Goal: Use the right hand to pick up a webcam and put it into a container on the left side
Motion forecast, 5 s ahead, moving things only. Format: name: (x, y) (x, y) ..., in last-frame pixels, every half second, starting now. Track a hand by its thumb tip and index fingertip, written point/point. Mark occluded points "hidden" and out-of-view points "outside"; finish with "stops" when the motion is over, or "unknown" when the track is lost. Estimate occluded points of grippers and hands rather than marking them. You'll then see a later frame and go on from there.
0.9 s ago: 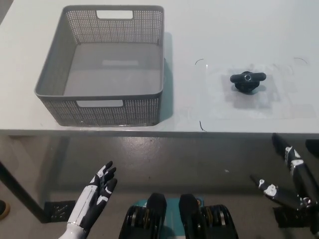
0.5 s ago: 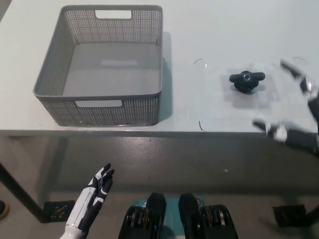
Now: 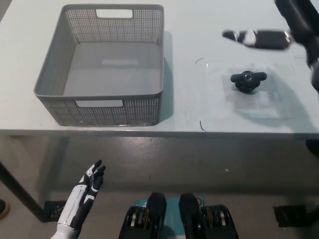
black webcam: (248, 81) (249, 80) (249, 80) (249, 80) (249, 80) (249, 80) (249, 80) (250, 81) (253, 82) (256, 75) (257, 30)
left robot hand: (101, 177)/(101, 161) (95, 174)/(99, 157) (92, 171)/(98, 153) (92, 169)/(98, 150) (92, 166)/(98, 148) (89, 165)/(94, 147) (85, 162)/(91, 144) (85, 159)/(90, 141) (84, 155)/(90, 136) (83, 149)/(90, 130) (81, 147)/(87, 128)
right robot hand: (222, 34)/(257, 0) (219, 11)/(240, 0) (225, 25)/(241, 0) (223, 37)/(239, 2) (220, 49)/(236, 16) (222, 70)/(238, 41) (223, 86)/(239, 59) (225, 92)/(240, 65) (236, 78)/(238, 71) (245, 64)/(242, 56) (245, 19)/(246, 12)

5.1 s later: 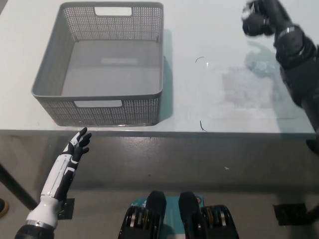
black webcam: (257, 19) hidden hidden (113, 16) (114, 42) (117, 57) (117, 77) (117, 98) stops
left robot hand: (80, 147)/(86, 128) (80, 155)/(86, 136) (85, 168)/(90, 149) (99, 167)/(100, 147) (111, 160)/(106, 138) (114, 155)/(107, 131) (114, 151)/(108, 127) (116, 148)/(110, 124) (117, 150)/(110, 127) (114, 151)/(110, 130) (106, 152)/(105, 134)
right robot hand: (245, 9)/(247, 2) outside outside (98, 8)/(93, 5) (98, 26)/(91, 17) (100, 43)/(99, 26) (99, 50)/(108, 21) (101, 40)/(116, 4) outside (197, 36)/(224, 0) (246, 138)/(273, 86)

